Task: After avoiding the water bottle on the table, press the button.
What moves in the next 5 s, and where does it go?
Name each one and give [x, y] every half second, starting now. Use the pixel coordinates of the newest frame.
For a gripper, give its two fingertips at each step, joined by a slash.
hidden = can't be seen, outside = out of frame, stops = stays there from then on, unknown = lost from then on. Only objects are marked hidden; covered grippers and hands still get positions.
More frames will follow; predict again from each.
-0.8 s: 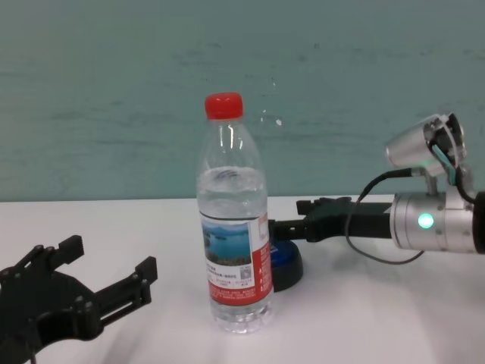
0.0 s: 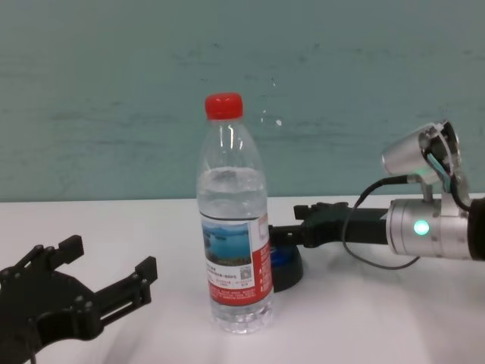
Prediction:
robot's right gripper: [251, 224]/[285, 208] [250, 195]/[285, 177] [267, 176]/[304, 158] [310, 172]/[349, 154] [348, 163]/[392, 145] [373, 156]/[424, 139] [373, 172]/[426, 156] [363, 195]/[415, 177] [363, 198]/[417, 177] [378, 208]/[438, 183] [401, 212]/[464, 193]

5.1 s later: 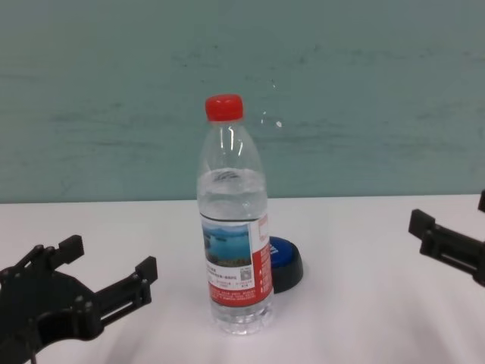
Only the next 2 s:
robot's right gripper: [404, 212]/[467, 195] [404, 226]/[464, 213] [399, 248]/[458, 236] [399, 254]/[457, 244] [399, 254]/[457, 243]

